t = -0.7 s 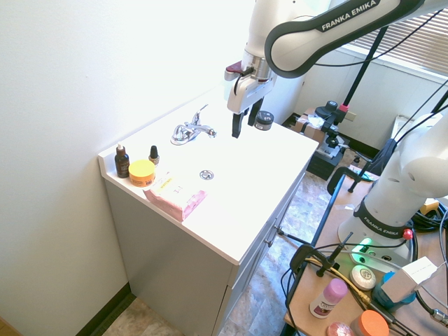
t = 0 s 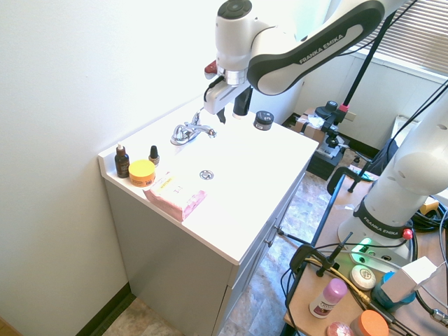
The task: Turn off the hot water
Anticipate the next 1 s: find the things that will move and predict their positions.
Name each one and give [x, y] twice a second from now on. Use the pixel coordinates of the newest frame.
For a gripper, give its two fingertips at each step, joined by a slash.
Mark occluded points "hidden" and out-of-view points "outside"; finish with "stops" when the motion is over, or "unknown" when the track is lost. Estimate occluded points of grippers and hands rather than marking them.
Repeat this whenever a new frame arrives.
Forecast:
white Franka gripper with black fingers: [224, 124]/[240, 111] [207, 128]/[225, 112] [194, 131]/[213, 113]

